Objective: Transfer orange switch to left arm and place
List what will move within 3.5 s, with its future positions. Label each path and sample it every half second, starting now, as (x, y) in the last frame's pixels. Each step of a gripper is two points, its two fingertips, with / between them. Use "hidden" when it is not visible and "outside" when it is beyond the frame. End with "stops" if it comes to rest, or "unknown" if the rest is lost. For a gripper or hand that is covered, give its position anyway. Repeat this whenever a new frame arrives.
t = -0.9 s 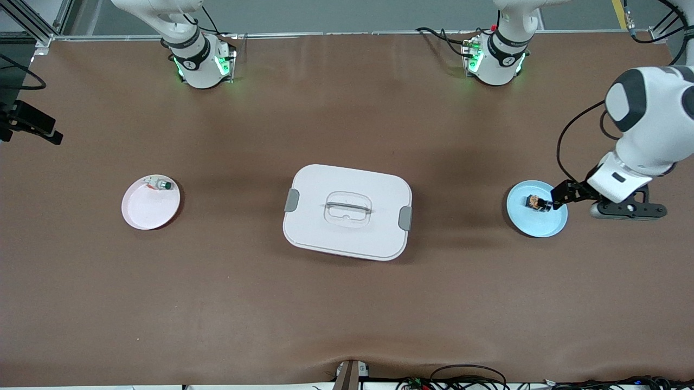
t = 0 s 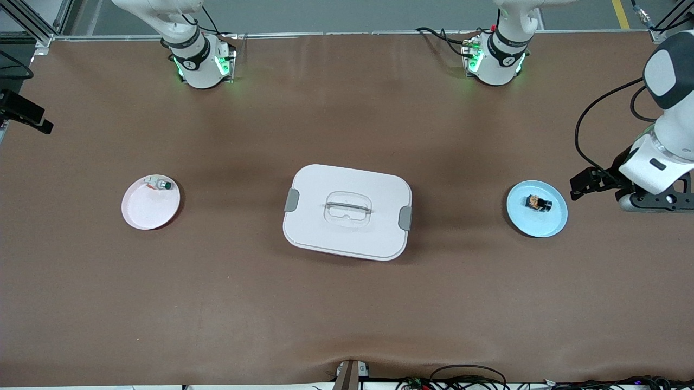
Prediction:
robot's left gripper: (574, 197)/(615, 198) (585, 190)/(628, 190) (598, 166)/(644, 166) (593, 148)/(640, 149) (590, 137)/(636, 137) (583, 138)/(627, 138) (575, 135)/(617, 136) (574, 137)/(616, 136)

